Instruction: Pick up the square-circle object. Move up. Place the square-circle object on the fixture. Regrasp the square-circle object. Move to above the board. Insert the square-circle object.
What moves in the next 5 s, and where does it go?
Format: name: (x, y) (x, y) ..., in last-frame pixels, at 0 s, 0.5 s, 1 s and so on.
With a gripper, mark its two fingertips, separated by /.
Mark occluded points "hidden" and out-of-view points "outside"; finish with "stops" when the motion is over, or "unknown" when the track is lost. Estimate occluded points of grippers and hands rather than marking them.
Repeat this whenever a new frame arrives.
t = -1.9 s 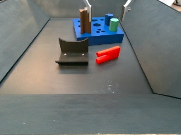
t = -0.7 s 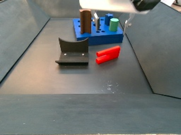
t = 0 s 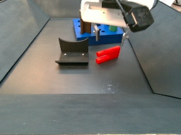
red square-circle peg: (108, 55) (108, 55) (108, 55) (109, 56) (111, 58) (110, 57) (109, 55) (109, 48) (110, 42) (111, 32) (114, 20)
gripper: (99, 40)/(120, 44) (99, 45)/(119, 49) (103, 50)/(121, 55) (111, 51)/(122, 55) (112, 52)/(120, 55) (111, 51)/(119, 54) (111, 49)/(118, 52) (111, 43)/(119, 45) (112, 37)/(120, 40) (113, 28)/(122, 31) (115, 17)/(125, 19)

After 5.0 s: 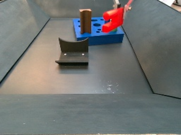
red square-circle peg: (114, 20) (109, 21) (100, 25) (91, 27) (79, 23) (73, 22) (73, 27) (73, 43) (73, 46) stops
gripper: (115, 17)/(125, 19) (107, 17)/(117, 19) (95, 20)/(105, 21) (86, 21)/(95, 22) (74, 15)/(85, 16) (67, 13)/(77, 13) (68, 15)/(78, 15) (68, 35)/(78, 35) (68, 37)/(77, 37) (61, 38)/(82, 38) (58, 24)/(81, 24)

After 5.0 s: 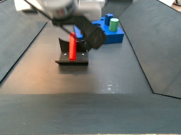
gripper: (58, 24)/(81, 24) (56, 9)/(81, 8) (59, 3)/(83, 2) (59, 5)/(83, 3) (59, 6)/(83, 4) (60, 5)/(84, 4) (60, 4)/(85, 3) (60, 4)/(86, 2) (61, 10)/(86, 8) (64, 28)/(86, 26) (64, 40)/(85, 39)

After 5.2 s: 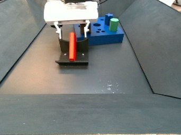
red square-circle peg: (73, 47) (73, 47) (70, 38) (64, 24) (61, 7) (59, 0) hidden hidden hidden hidden hidden
gripper: (64, 40)/(85, 39) (64, 40)/(85, 39) (66, 31)/(76, 31) (59, 14)/(71, 14) outside outside outside outside outside outside outside

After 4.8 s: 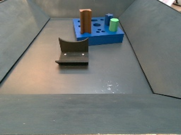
red square-circle peg: hidden hidden hidden (100, 0) (100, 0) (104, 0) (104, 1) (104, 4) (105, 6) (106, 9) (106, 11)
gripper: outside outside outside outside outside outside outside outside outside/(103, 1) (102, 2)/(104, 5) (103, 4)/(105, 6)

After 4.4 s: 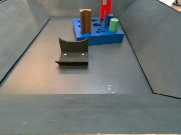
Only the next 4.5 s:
red square-circle peg: (105, 8) (106, 10) (106, 12) (106, 14) (106, 15) (106, 17) (105, 19) stops
gripper: (102, 2)/(104, 4) (103, 4)/(105, 6) (103, 5)/(105, 8) (104, 6)/(106, 9) (104, 7)/(107, 9) (102, 10)/(105, 13) (102, 12)/(104, 14) stops

